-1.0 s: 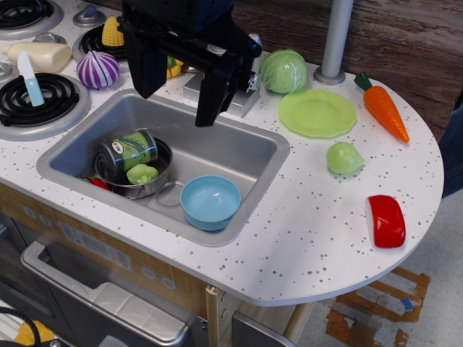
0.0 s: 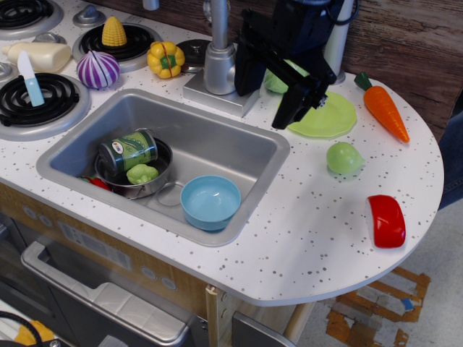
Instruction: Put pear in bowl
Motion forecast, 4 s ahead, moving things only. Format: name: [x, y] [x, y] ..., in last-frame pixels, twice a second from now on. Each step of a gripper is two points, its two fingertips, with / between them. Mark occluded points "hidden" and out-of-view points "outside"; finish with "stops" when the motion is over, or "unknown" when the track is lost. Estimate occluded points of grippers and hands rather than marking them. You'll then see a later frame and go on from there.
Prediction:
light green pear: [344, 158] [344, 158] [344, 158] [345, 159] [346, 160] [331, 154] [293, 121] [242, 137] [231, 195]
light blue bowl: [211, 202] [211, 202] [211, 202] [211, 202] [211, 202] [211, 202] [211, 202] [212, 202] [220, 198]
black gripper: [244, 93]/[279, 127] [276, 109]/[310, 143] [309, 125]/[340, 158] [333, 140]/[363, 173] [322, 156]/[354, 185] [312, 154]/[340, 177] [274, 126]/[305, 145] [222, 132]/[254, 150] [212, 140]/[249, 160]

